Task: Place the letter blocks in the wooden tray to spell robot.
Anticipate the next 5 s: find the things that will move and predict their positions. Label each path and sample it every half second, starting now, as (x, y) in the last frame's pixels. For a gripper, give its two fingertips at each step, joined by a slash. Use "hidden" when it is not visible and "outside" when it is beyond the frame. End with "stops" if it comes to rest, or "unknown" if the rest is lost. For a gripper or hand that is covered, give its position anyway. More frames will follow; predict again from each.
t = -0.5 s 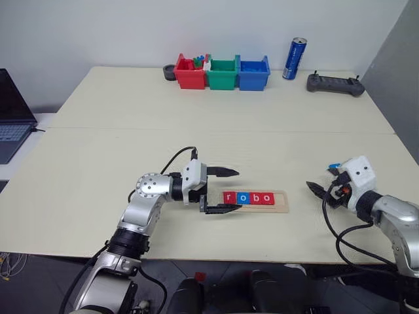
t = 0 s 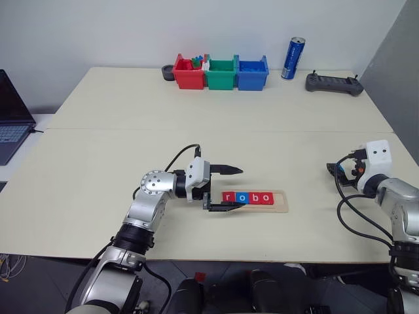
blue letter t block: (338, 168) (331, 177) (323, 185) (319, 196) (311, 203) (312, 204) (312, 204) (313, 204) (312, 203) (301, 199) (287, 197)
right gripper: (336, 164)/(327, 164) (329, 173)/(321, 174) (322, 182)/(315, 184) (318, 194)/(311, 197) (312, 198)/(301, 199) (318, 191)/(301, 190) (315, 186)/(308, 214) (312, 192)/(310, 219) (309, 197)/(308, 209) (298, 193)/(297, 206) (284, 190)/(284, 203)

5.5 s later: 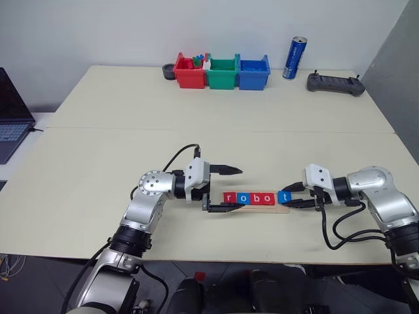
left gripper: (243, 172)/(245, 205) (243, 172)/(245, 205) (243, 172)/(245, 205) (243, 171)/(245, 204) (244, 170)/(246, 203) (244, 170)/(246, 203) (244, 170)/(245, 203) (244, 171)/(245, 203) (243, 172)/(245, 204) (242, 172)/(244, 204) (235, 174)/(237, 206)
right gripper: (282, 190)/(282, 204) (278, 191)/(279, 205) (278, 184)/(280, 211) (287, 179)/(287, 197) (290, 184)/(290, 188) (287, 189)/(287, 192) (285, 192)/(286, 195) (285, 195)/(286, 197) (284, 196)/(284, 199) (285, 194)/(286, 197) (289, 190)/(290, 205)

